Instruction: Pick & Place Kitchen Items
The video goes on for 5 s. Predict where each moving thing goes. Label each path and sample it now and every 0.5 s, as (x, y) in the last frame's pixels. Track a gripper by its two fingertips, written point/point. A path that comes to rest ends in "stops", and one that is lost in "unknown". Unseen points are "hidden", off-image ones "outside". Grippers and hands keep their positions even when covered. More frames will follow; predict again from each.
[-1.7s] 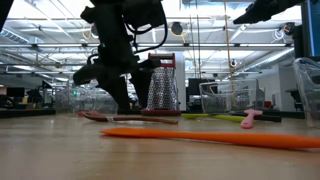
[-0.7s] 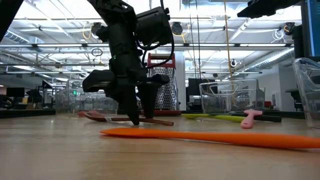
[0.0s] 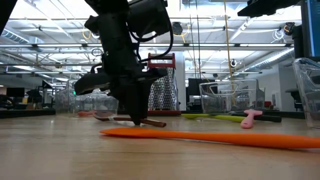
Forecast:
wooden spoon: (127, 119) (154, 101) (186, 75) (224, 31) hidden (168, 2) (123, 19) (95, 36) (89, 48) (89, 58) (87, 69)
robot's left gripper: (137, 134)/(139, 133) (161, 113)/(162, 112) (197, 76)/(198, 75) (237, 13)/(238, 12) outside outside (124, 17)/(125, 17) (93, 43)/(94, 43) (84, 52)/(84, 52) (82, 54)/(83, 54) (83, 71)/(84, 71)
robot's right gripper: (238, 14)/(238, 14) (238, 14)/(238, 14) (238, 14)/(238, 14) (238, 14)/(238, 14) (238, 15)/(238, 15) (238, 15)/(238, 15) (234, 21)/(234, 21) (229, 21)/(229, 21) (227, 17)/(227, 17) stops

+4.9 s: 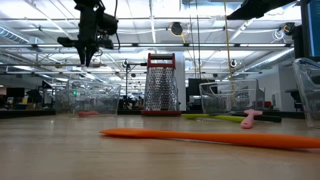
wooden spoon: (88, 66) (84, 81) (79, 97) (77, 107) (77, 109) (78, 110) stops
robot's left gripper: (83, 66)/(84, 66) (81, 88)/(82, 88) (75, 100)/(76, 100) (75, 108)/(76, 108) (77, 111)/(79, 110) (76, 111)/(87, 109) (85, 95)/(98, 93) (86, 68)/(97, 67) (88, 56)/(98, 55) (100, 42)/(111, 40) (130, 22)/(143, 19)

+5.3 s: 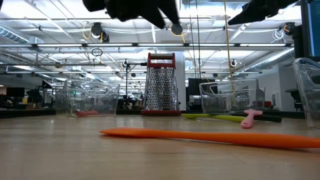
orange spatula: (215, 138) (215, 138) (215, 138) (215, 138) (215, 138) (214, 138) (208, 138) (186, 138) (154, 139) (126, 136) (123, 129)
robot's left gripper: (163, 28)/(175, 24) (186, 52)/(199, 48) (168, 91)/(188, 85) (164, 127)/(183, 119) (151, 132)/(172, 125) (140, 171)/(161, 163) (110, 169)/(132, 165) (100, 161)/(121, 159) (112, 151)/(123, 151) (112, 132)/(122, 133) (123, 123)/(133, 122)

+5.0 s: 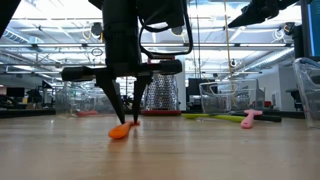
orange spatula: (123, 129) (123, 129) (123, 129) (122, 129) (121, 128) (128, 126) (145, 113) (168, 70) (191, 26) (224, 1) (225, 1)
robot's left gripper: (123, 123)/(133, 122) (112, 121)/(141, 119) (121, 120)/(149, 119) (121, 125)/(146, 125) (123, 136)/(134, 136) (132, 127)/(137, 127) (144, 111)/(144, 111) (161, 82)/(162, 82) (179, 23)/(179, 23) outside outside
robot's right gripper: (229, 26)/(229, 26) (229, 26)/(229, 26) (229, 26)/(229, 26) (229, 26)/(229, 26) (229, 27)/(229, 27) (228, 27)/(228, 27) (228, 27)/(228, 27) (228, 27)/(228, 27) (236, 7)/(236, 7) outside outside

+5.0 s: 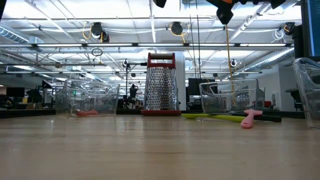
orange spatula: (225, 1) (221, 3) (217, 8) (217, 15) (221, 17) (234, 18) (266, 17) (289, 9) hidden hidden hidden
robot's left gripper: outside outside outside outside outside outside (186, 15)/(198, 5) (175, 35)/(186, 28) (169, 41)/(181, 35) stops
robot's right gripper: outside outside/(199, 7) outside/(201, 12) (203, 5)/(203, 6) (205, 8)/(205, 9) (217, 11)/(217, 11) (255, 21)/(255, 22) outside outside outside outside

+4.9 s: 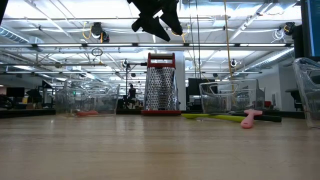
robot's left gripper: (170, 40)/(181, 34) (171, 38)/(183, 31) (171, 38)/(183, 31) (171, 38)/(183, 31) (171, 37)/(183, 31) (174, 37)/(186, 28) (184, 27)/(196, 14) (186, 21)/(199, 6) (193, 12)/outside (204, 11)/outside (231, 32)/(249, 12)
robot's right gripper: outside outside outside outside outside outside outside outside (293, 10)/(293, 10) (280, 28)/(280, 28) (274, 32)/(274, 32)

